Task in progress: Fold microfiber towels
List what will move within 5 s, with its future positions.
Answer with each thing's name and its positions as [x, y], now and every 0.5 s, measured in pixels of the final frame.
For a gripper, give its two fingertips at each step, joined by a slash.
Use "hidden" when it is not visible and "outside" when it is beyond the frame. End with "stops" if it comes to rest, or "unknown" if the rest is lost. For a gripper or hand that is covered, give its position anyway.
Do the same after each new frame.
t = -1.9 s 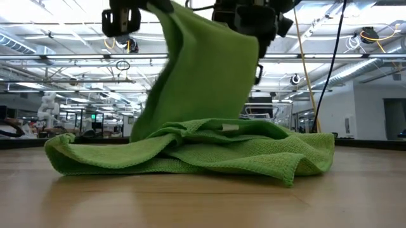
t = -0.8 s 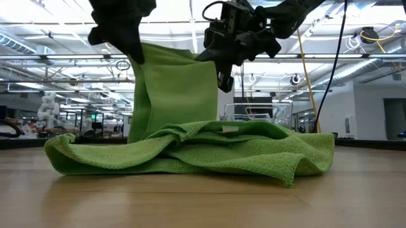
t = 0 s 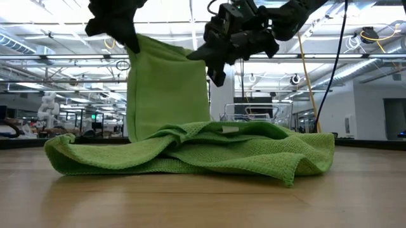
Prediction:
green microfiber towel: [178, 101] [184, 103] [195, 102] [210, 112] [228, 126] [238, 133] [238, 133] [238, 133] [230, 130] [249, 132] [254, 133]
green microfiber towel: [190, 156] [190, 156] [190, 156] [190, 156] [190, 156] [190, 156] [190, 156] [190, 156] [189, 156] [207, 158] [211, 158]
robot's left gripper: [133, 55]/[133, 55] [150, 54]/[150, 53] [163, 47]/[164, 46] [176, 72]/[176, 71] [178, 65]/[187, 45] [163, 82]/[177, 65] [147, 134]/[167, 116] [129, 150]/[148, 134] [133, 154]/[134, 152] [150, 142]/[151, 140] [153, 132]/[162, 117]
robot's right gripper: [190, 65]/[190, 65] [207, 81]/[207, 81] [225, 76]/[225, 77] [244, 88]/[243, 89] [260, 84]/[256, 104] [275, 42]/[269, 76] [274, 37]/[270, 68] [239, 48]/[240, 73] [208, 91]/[213, 114] [209, 121]/[216, 139] [210, 116]/[218, 138]

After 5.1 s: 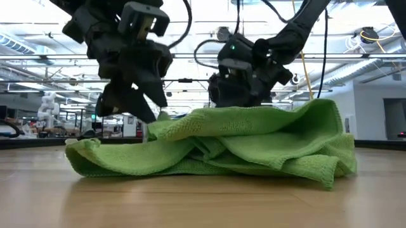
green microfiber towel: [254, 133] [251, 134] [247, 131] [237, 116] [226, 98] [214, 81] [214, 61] [213, 41] [214, 30] [217, 33] [198, 75]
green microfiber towel: [211, 158] [208, 160] [209, 160] [208, 158] [206, 155] [205, 153] stops
robot's left gripper: [155, 125]/[164, 108] [143, 123]/[152, 112] [155, 154]/[169, 141] [178, 122]/[192, 105] [203, 96]/[212, 71] [190, 67]/[196, 45] [186, 33]/[187, 31] outside [164, 53]/[164, 52] outside [179, 19]/[179, 18]
robot's right gripper: [212, 123]/[219, 144] [217, 139]/[220, 154] [221, 154]/[221, 155] [212, 127]/[212, 127] [208, 65]/[208, 65] [217, 32]/[217, 32] [219, 21]/[219, 21] outside [209, 46]/[209, 47] outside [211, 16]/[211, 17]

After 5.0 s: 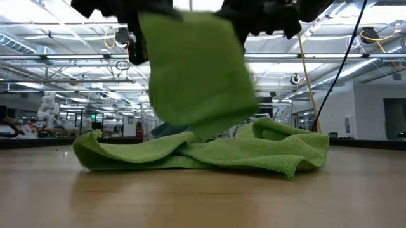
green microfiber towel: [198, 75] [193, 96] [202, 102] [206, 114] [204, 121] [202, 127] [200, 132] [200, 132] [199, 131] stops
robot's left gripper: [179, 19]/[179, 18] [173, 74]/[173, 73] [187, 73]/[187, 72] [188, 109]/[188, 107] [174, 126]/[175, 124] [170, 126]/[180, 116] [170, 84]/[180, 67] [175, 123]/[178, 120] [179, 154]/[180, 153] [182, 153]/[183, 152] [183, 153]/[184, 152]
robot's right gripper: [211, 16]/[211, 17] [222, 64]/[221, 64] [256, 71]/[255, 71] [244, 97]/[244, 98] [240, 104]/[240, 107] [238, 95]/[245, 113] [243, 105]/[261, 132] [237, 118]/[257, 146] [219, 124]/[240, 152] [212, 112]/[228, 139] [211, 101]/[232, 137]

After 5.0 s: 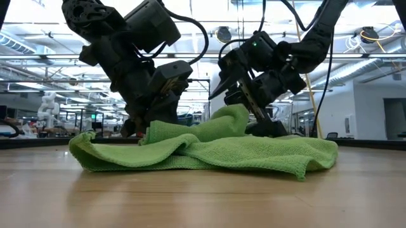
green microfiber towel: [197, 130] [197, 131] [198, 131] [197, 127] [198, 123] [200, 119] [209, 98] [220, 74] [234, 59] [255, 81] [267, 100]
green microfiber towel: [204, 153] [203, 153] [202, 152] [201, 151] [196, 154] [190, 157] [180, 158] [168, 160] [159, 161] stops
robot's left gripper: [183, 153]/[184, 152] [183, 153]/[184, 151] [184, 152]/[186, 151] [179, 107]/[185, 101] [194, 114]/[202, 102] [171, 167]/[179, 160] [142, 170]/[147, 163] [165, 88]/[173, 69] [176, 67]/[183, 48] [174, 58]/[181, 43] [180, 57]/[188, 42]
robot's right gripper: [211, 101]/[232, 137] [213, 114]/[229, 139] [217, 133]/[219, 136] [216, 123]/[219, 129] [213, 118]/[214, 120] [210, 108]/[211, 111] [207, 86]/[207, 86] [215, 41]/[216, 42] [250, 41]/[251, 41] [273, 62]/[274, 62] [272, 81]/[272, 81]

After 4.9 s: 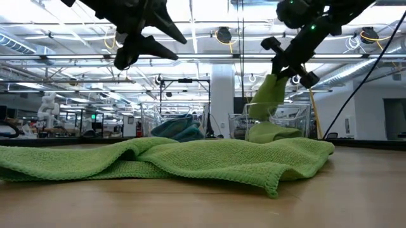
green microfiber towel: [268, 98] [266, 110] [267, 115] [272, 122] [273, 124] stops
robot's left gripper: [179, 58]/[187, 43] [181, 59]/[188, 44] [181, 60]/[189, 45] [181, 59]/[188, 45] [181, 58]/[188, 44] [177, 64]/[184, 51] [167, 86]/[175, 77] [168, 96]/[176, 88] [174, 100]/[182, 92] [139, 94]/[134, 74] [11, 106]/outside
robot's right gripper: [272, 79]/[273, 80] [268, 95]/[268, 96] [268, 95]/[273, 100] [274, 85]/[283, 93] [265, 59]/[272, 68] [250, 70]/[252, 73] [290, 110]/[290, 110] [290, 126]/[290, 126] [287, 109]/[287, 109] [283, 65]/[283, 65] [280, 34]/[280, 34]

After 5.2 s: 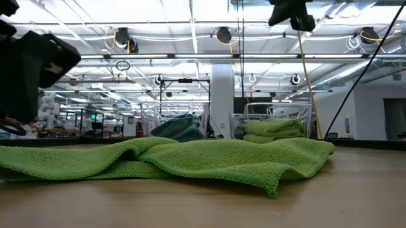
green microfiber towel: [159, 161] [159, 161] [181, 141] [173, 101] [169, 96] [166, 91] [167, 84] [161, 77] [149, 72] [149, 70] [148, 65]
robot's left gripper: [30, 120]/outside [29, 161]/outside [97, 42]/[97, 41] outside outside outside outside outside outside outside outside
robot's right gripper: [270, 25]/[270, 25] [272, 13]/[272, 13] outside outside outside outside [174, 22]/[181, 40] [143, 69]/[159, 83] [120, 60]/[139, 78] [105, 75]/[129, 90] [119, 97]/[120, 97]

